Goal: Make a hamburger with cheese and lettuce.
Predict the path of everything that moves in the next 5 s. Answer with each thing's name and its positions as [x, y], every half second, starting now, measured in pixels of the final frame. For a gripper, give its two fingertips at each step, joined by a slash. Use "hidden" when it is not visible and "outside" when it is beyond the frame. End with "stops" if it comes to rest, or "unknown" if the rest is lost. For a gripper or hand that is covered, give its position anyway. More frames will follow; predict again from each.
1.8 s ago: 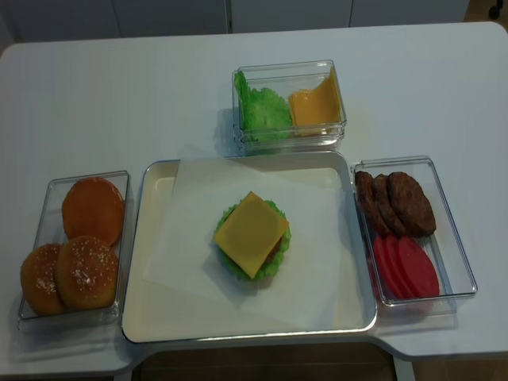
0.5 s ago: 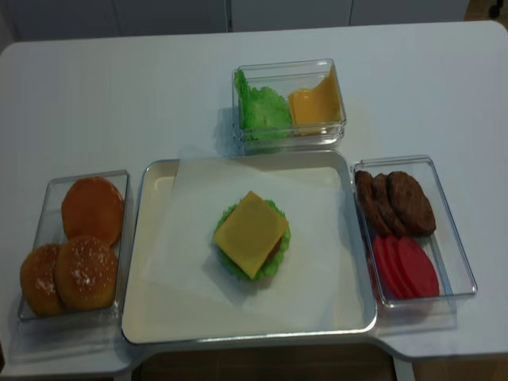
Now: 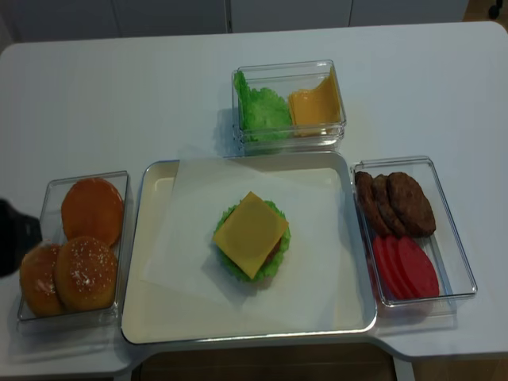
black robot gripper: [39, 227]/[32, 246] [30, 201]/[17, 213] [36, 223]/[8, 243] [33, 242]/[2, 265] [37, 251]/[10, 272] [42, 256]/[21, 275] [42, 259]/[23, 276] [40, 259]/[23, 274] [39, 256]/[23, 270] [37, 254]/[23, 266] [36, 251]/[22, 260]

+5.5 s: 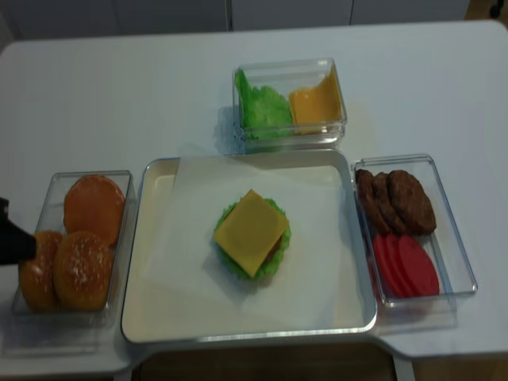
sesame top bun: [44, 271] [46, 262] [47, 239] [53, 193] [48, 143] [107, 149] [168, 156] [214, 160] [232, 166] [245, 194] [253, 201]
sesame top bun: [83, 271] [84, 270] [86, 266] [89, 264] [75, 271] [74, 274] stops
plain bottom bun: [94, 211] [97, 219] [98, 224] stops
black robot gripper: [35, 248]/[22, 256] [35, 238]/[23, 247] [35, 216]/[23, 225] [36, 172]/[25, 181] [27, 122]/[18, 133] [87, 127]/[79, 137] [150, 132]/[141, 141] [197, 134]/[187, 144] [215, 138]/[205, 151] [230, 165]/[221, 176] [237, 170]/[229, 182]

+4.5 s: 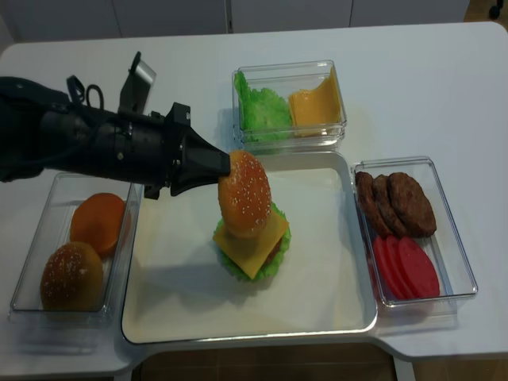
sesame top bun: [245, 194] [253, 201] [254, 202] [255, 219] [256, 210] [257, 214] [257, 218] [259, 221] stops
burger stack with cheese and lettuce: [252, 237] [252, 237] [252, 237] [255, 243] [255, 243] [257, 244] [258, 245] [260, 246] stops
white paper sheet: [249, 241] [249, 241] [249, 241] [252, 246] [252, 246] [254, 247] [255, 248] stops
black robot gripper: [229, 164]/[221, 176] [237, 170]/[229, 182] [237, 171]/[230, 183] [237, 189]/[231, 201] [238, 181]/[232, 193] [239, 185]/[232, 197] [239, 190]/[233, 202] [239, 193]/[233, 206] [242, 197]/[233, 214] [245, 201]/[234, 220] [245, 200]/[234, 219]

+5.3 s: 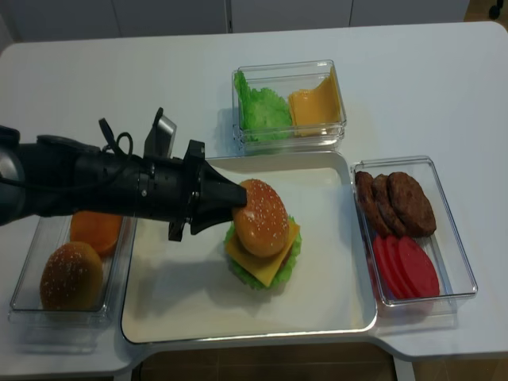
sesame top bun: [260, 217] [260, 214] [261, 212] [264, 212] [270, 214] [271, 216] [271, 212] [271, 212] [271, 211] [266, 206] [259, 202]
black robot gripper: [246, 196]/[236, 214] [246, 192]/[236, 208] [247, 190]/[237, 206] [251, 191]/[241, 206] [256, 193]/[246, 208] [257, 197]/[247, 211] [257, 192]/[248, 207] [257, 191]/[248, 206] [257, 190]/[248, 205] [252, 186]/[243, 201] [246, 183]/[237, 197]

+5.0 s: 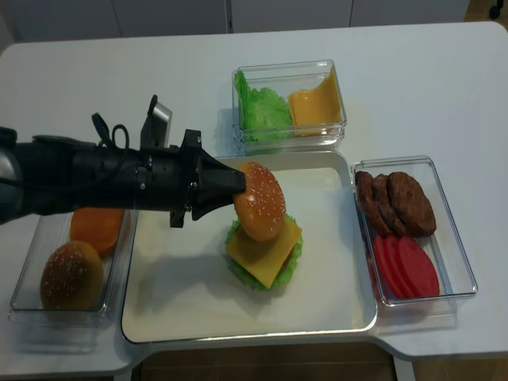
sesame top bun: [259, 201] [266, 211] [267, 213] [267, 217] [266, 220] [267, 226] [267, 229] [266, 231] [266, 231] [269, 233] [273, 235]
black robot gripper: [245, 182]/[236, 196] [253, 190]/[244, 204] [254, 192]/[244, 207] [253, 197]/[244, 212] [251, 199]/[241, 215] [249, 210]/[240, 226] [248, 217]/[240, 235] [250, 220]/[240, 238] [250, 220]/[240, 240] [253, 223]/[242, 243] [256, 226]/[244, 247]

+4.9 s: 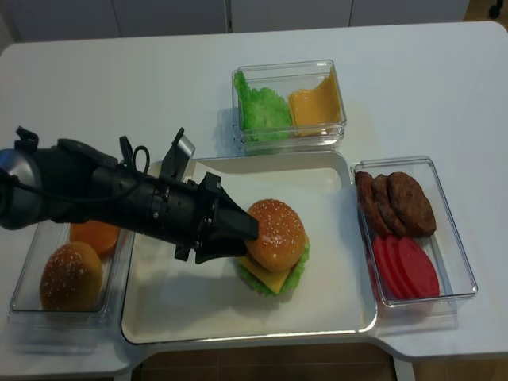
black robot gripper: [258, 229]/[246, 248] [252, 219]/[238, 242] [245, 208]/[229, 237] [194, 205]/[180, 218] [142, 201]/[131, 199] [91, 198]/[82, 181] outside outside outside outside outside

